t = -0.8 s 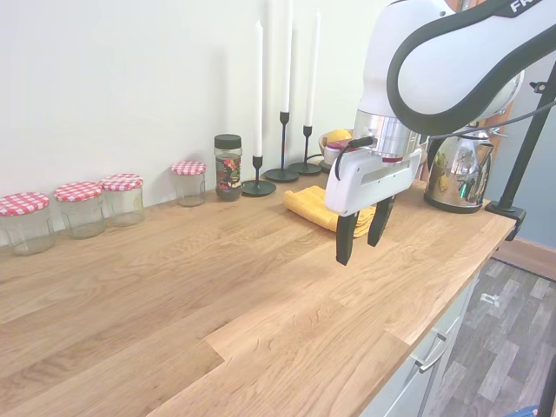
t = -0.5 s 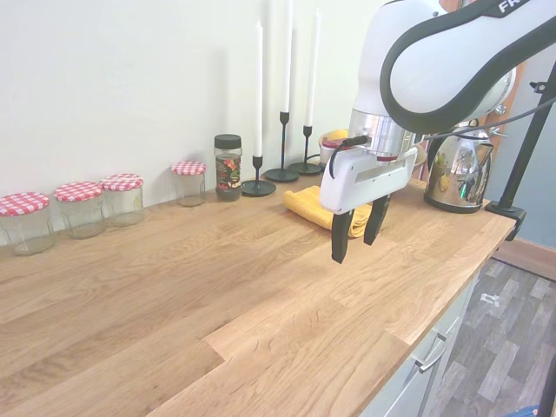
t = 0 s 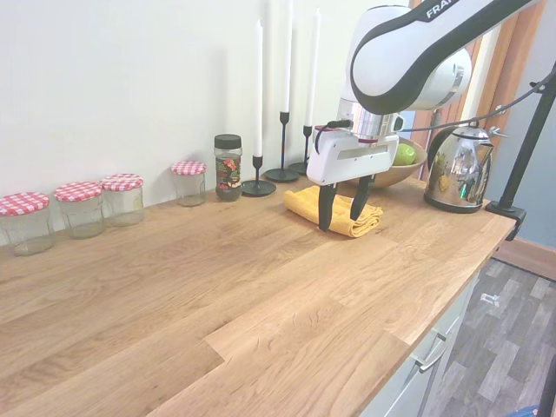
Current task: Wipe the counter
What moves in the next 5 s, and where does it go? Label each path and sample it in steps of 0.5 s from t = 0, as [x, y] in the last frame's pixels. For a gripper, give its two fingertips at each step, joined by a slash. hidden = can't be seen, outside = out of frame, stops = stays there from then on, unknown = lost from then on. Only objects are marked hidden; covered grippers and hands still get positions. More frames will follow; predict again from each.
folded yellow towel: [333, 212] [333, 212] [333, 212] [333, 212] [333, 212] [334, 213] [333, 213] [318, 218] [285, 232] [237, 260] [225, 272]
robot gripper: [324, 230]/[354, 220] [322, 212]/[350, 204] [324, 207]/[349, 200] [324, 213]/[349, 206] [326, 215]/[349, 209] [331, 217]/[347, 209] [333, 217]/[346, 209] [320, 222]/[332, 212] [287, 236]/[299, 225] [241, 265]/[254, 252] [229, 277]/[242, 263]

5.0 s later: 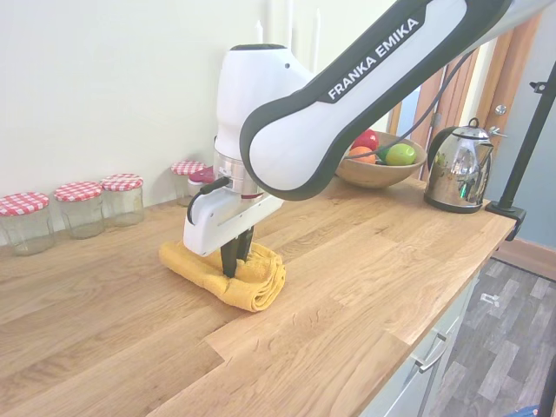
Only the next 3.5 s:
folded yellow towel: [225, 272] [215, 282] [245, 259] [300, 229] [324, 223] [344, 217] stops
robot gripper: [229, 277]/[242, 263] [220, 288]/[233, 273] [249, 264]/[262, 251] [303, 235]/[315, 223] [327, 227]/[339, 216] [347, 220]/[359, 211] [347, 215]/[363, 208] [347, 211]/[366, 206]

